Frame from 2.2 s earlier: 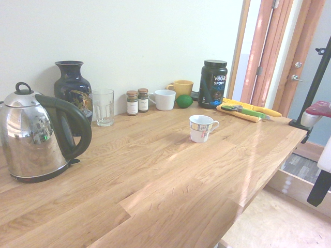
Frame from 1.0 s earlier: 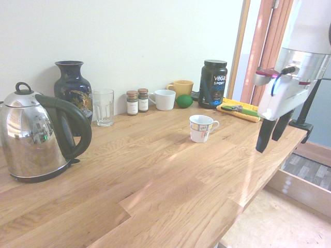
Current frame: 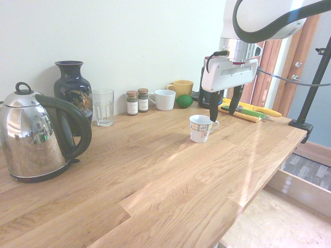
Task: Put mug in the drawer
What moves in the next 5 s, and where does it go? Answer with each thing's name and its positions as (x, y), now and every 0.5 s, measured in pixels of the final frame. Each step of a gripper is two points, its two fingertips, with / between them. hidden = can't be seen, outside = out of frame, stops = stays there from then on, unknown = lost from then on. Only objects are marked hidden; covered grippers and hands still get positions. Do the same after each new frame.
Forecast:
white patterned mug: (202, 128) (202, 128) (203, 128) (204, 129) (205, 129) (206, 129) (207, 130) (207, 130) (208, 130) (208, 129) (209, 122)
robot gripper with black fingers: (213, 122)/(231, 115) (200, 122)/(218, 116) (194, 129)/(212, 122) (190, 138)/(208, 129) (190, 145)/(209, 136) (190, 145)/(208, 137) (193, 143)/(206, 137) (196, 141)/(204, 138) (198, 139)/(202, 137) (198, 135)/(202, 133) (199, 126)/(204, 125)

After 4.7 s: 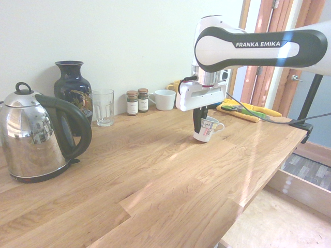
white patterned mug: (207, 129) (211, 118) (214, 108) (217, 98) (233, 103) (256, 113) (296, 144) (326, 188) (326, 215) (321, 233) (321, 243)
robot gripper with black fingers: (198, 133)/(202, 131) (201, 122)/(205, 120) (204, 112)/(208, 110) (207, 101)/(212, 100) (223, 107)/(228, 105) (246, 117)/(251, 115) (289, 150)/(293, 147) outside (325, 229)/(328, 224) (320, 244)/(324, 239) (315, 247)/(319, 247)

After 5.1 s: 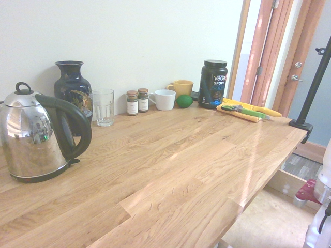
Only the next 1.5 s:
white patterned mug: (321, 245) (318, 244) (315, 242) (313, 241)
robot gripper with black fingers: (314, 247)/(318, 247) (302, 247)/(306, 247) (296, 247)/(300, 247) (292, 247)/(296, 247)

